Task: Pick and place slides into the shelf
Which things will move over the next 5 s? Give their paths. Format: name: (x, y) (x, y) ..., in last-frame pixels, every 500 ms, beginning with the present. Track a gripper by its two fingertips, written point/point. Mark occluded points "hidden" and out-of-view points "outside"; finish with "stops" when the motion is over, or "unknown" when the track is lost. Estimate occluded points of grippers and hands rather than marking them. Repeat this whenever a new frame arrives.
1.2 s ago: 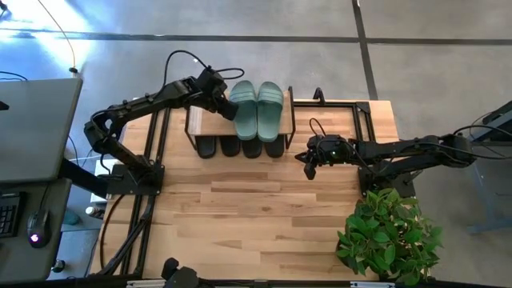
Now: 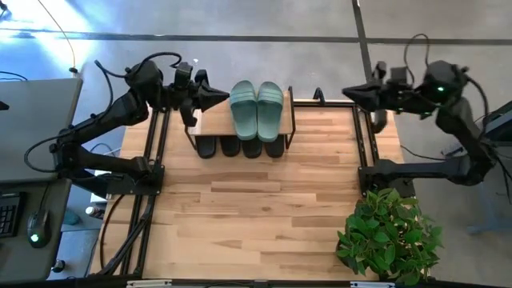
robot's left gripper: (229, 96)/(229, 96) (223, 120)/(223, 120) (212, 149)/(212, 149) (195, 141)/(195, 141) (170, 131)/(170, 131) (158, 134)/(158, 134) (168, 138)/(168, 138) (184, 143)/(184, 143) (187, 143)/(187, 143) (195, 149)/(195, 149) (199, 146)/(199, 146)
robot's right gripper: (340, 90)/(340, 90) (362, 108)/(362, 108) (360, 117)/(360, 117) (394, 122)/(394, 122) (385, 124)/(385, 124) (364, 130)/(364, 130) (362, 131)/(362, 131) (360, 131)/(360, 131) (353, 133)/(353, 133) (335, 141)/(335, 141) (321, 153)/(321, 153)

